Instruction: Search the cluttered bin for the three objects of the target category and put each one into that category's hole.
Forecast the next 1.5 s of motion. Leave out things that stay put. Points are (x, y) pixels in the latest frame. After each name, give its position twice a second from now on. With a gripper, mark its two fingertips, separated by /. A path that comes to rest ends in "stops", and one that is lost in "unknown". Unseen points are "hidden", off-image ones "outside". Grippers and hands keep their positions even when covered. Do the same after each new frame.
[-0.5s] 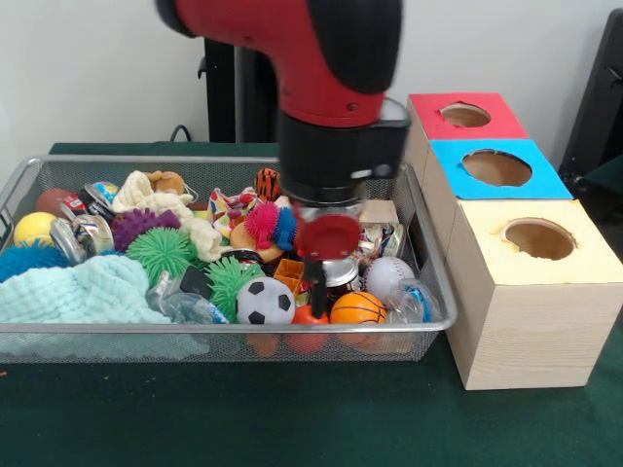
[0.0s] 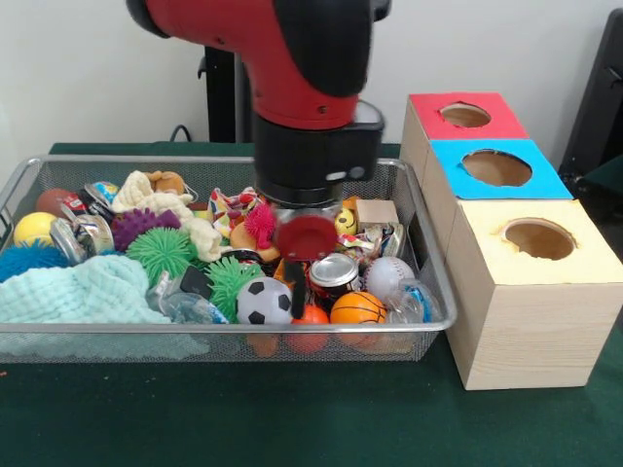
gripper: (276, 306)/(270, 280) (356, 304)/(342, 279) (429, 296)/(409, 272) (395, 301)/(375, 277)

